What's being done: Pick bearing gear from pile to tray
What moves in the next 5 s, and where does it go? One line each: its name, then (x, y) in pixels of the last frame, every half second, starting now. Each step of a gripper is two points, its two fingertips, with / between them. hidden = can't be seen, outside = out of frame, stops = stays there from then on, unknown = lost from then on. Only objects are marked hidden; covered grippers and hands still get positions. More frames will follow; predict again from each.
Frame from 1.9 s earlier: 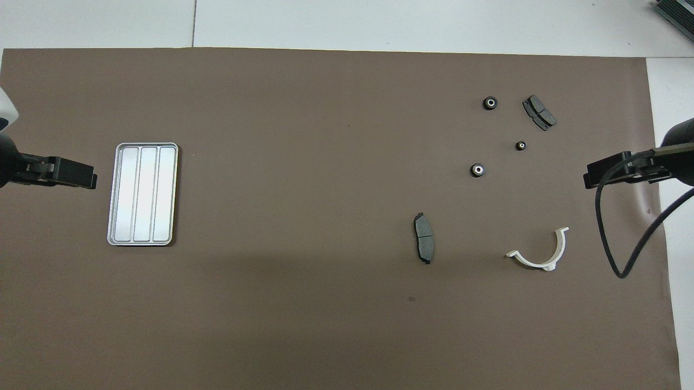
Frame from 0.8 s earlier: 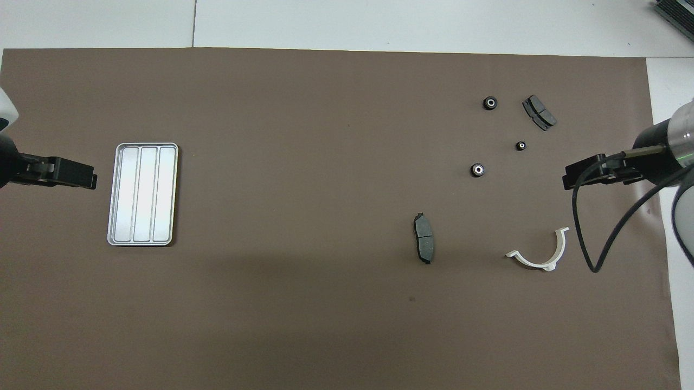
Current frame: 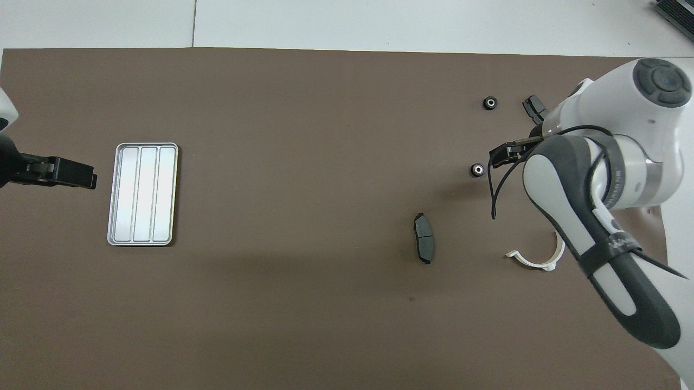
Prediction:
black bearing gear: (477, 170) (477, 170) hidden hidden hidden hidden hidden hidden hidden (301, 185) (290, 188)
robot's right gripper: (534, 158)/(494, 163) (504, 162)/(467, 168) (500, 166)/(465, 173) (494, 171)/(463, 177) (489, 174)/(469, 177) (487, 173)/(472, 176) (486, 172)/(473, 174) (482, 167)/(469, 170) (408, 167)/(396, 171) (335, 180)/(322, 185) (299, 188)/(286, 194)

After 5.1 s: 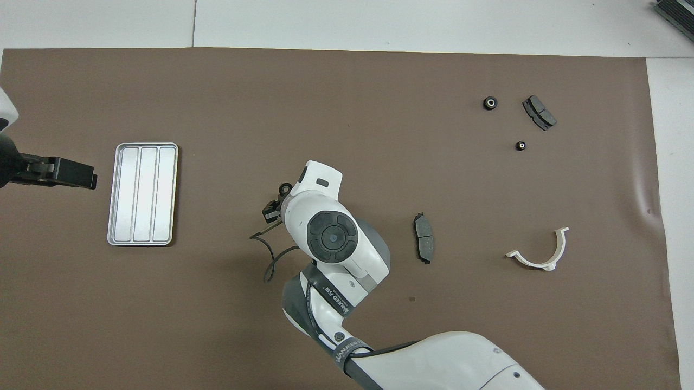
black bearing gear: (285, 190) hidden (291, 195) (291, 195) (291, 195) (291, 195) (291, 195) hidden hidden hidden (139, 177)
robot's left gripper: (86, 180)/(24, 177) (86, 180)/(24, 177) (86, 180)/(24, 177) (92, 179)/(31, 178) (212, 171)/(164, 179) (282, 167)/(243, 179) (293, 173)/(262, 182) (299, 187)/(274, 195) (292, 189)/(279, 193) (265, 176)/(251, 181) (150, 165)/(134, 170)
robot's right gripper: (295, 191)/(283, 197) (301, 189)/(269, 204) (369, 145)/(336, 157) (467, 107)/(434, 119) (528, 100)/(498, 110) (517, 103)/(492, 111) (509, 97)/(484, 104) (501, 91)/(478, 97) stops

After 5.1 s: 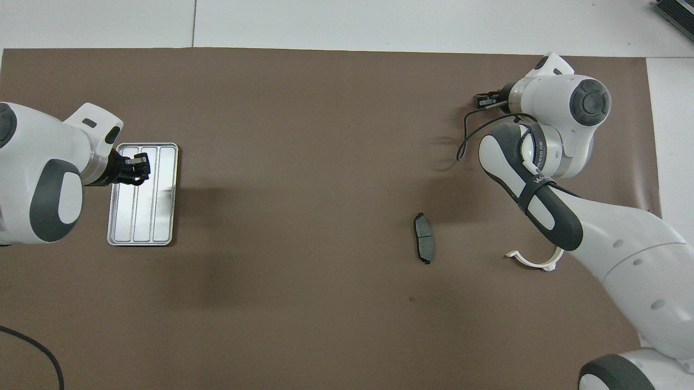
black bearing gear: (139, 177) (137, 196) (149, 203) (149, 203) (149, 203) (149, 203) (149, 203) (149, 203) (149, 203) hidden hidden
robot's left gripper: (141, 172)/(126, 176) (145, 194)/(129, 198) (157, 180)/(116, 186) (152, 168)/(106, 166) (150, 162)/(101, 158) (152, 162)/(103, 158) (160, 158)/(111, 156) (183, 145)/(136, 148) (263, 157)/(224, 166) (282, 177)/(248, 188) (281, 182)/(256, 192)
robot's right gripper: (499, 93)/(480, 97) (497, 94)/(481, 97) (490, 95)/(477, 98) (415, 104)/(401, 107) (326, 142)/(313, 145) (286, 160)/(272, 166) (277, 168)/(258, 178) (303, 150)/(273, 163) (396, 101)/(366, 109) (485, 91)/(456, 96) (522, 115)/(495, 121)

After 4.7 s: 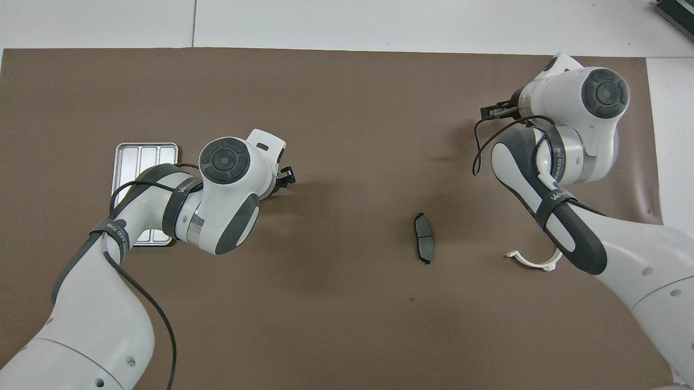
black bearing gear: hidden hidden hidden (167, 163) (126, 183) (124, 197) stops
robot's left gripper: (281, 180)/(252, 191) (275, 182)/(263, 187) (259, 172)/(246, 177) (156, 161)/(141, 165) (113, 185)/(98, 187) (126, 199)/(110, 200) (133, 194)/(93, 196) (141, 179)/(96, 176) (141, 176)/(91, 171) (141, 164)/(89, 163) (163, 155)/(113, 158)
robot's right gripper: (516, 105)/(488, 111) (520, 122)/(495, 127) (530, 132)/(507, 136) (527, 138)/(510, 141) (530, 140)/(515, 142) (528, 140)/(517, 142) (527, 140)/(518, 141) (494, 126)/(485, 128) (384, 139)/(374, 142) (311, 164)/(301, 167) (267, 186)/(252, 192)

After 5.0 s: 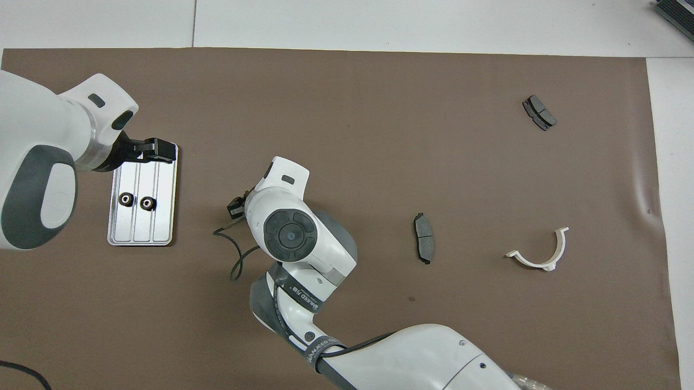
small black bearing gear: hidden (248, 188) (248, 188) (248, 188) (248, 188) (248, 188) hidden hidden (137, 174) (142, 176) (144, 177)
robot's left gripper: (163, 155)/(113, 158) (179, 154)/(132, 159) (251, 173)/(212, 180) (254, 183)/(231, 188) (250, 182)/(236, 185) (248, 182)/(239, 185) (230, 172)/(221, 175) (122, 161)/(111, 163) (139, 172)/(129, 174) (147, 160)/(116, 165) (134, 164)/(86, 166)
robot's right gripper: (267, 186)/(252, 192) (313, 150)/(275, 159) (431, 113)/(387, 122) (558, 140)/(506, 140) (621, 193)/(564, 189) (634, 181)/(581, 180) (644, 149)/(588, 148) (637, 148)/(581, 148) (634, 156)/(579, 156) (633, 169)/(578, 169) (634, 169)/(579, 169)

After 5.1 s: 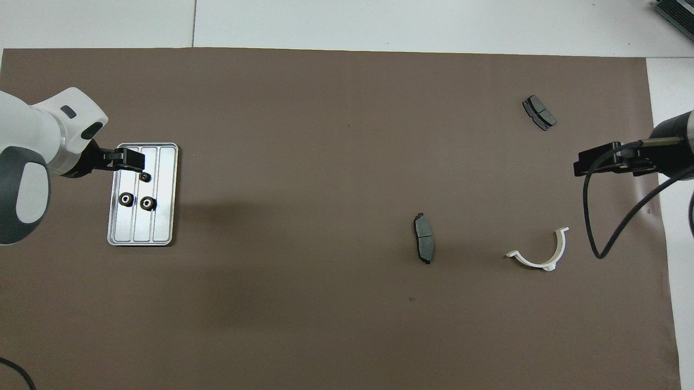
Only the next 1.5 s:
robot's left gripper: (134, 170)/(84, 170) (99, 184)/(40, 185) (86, 184)/(27, 187) (83, 186)/(24, 187)

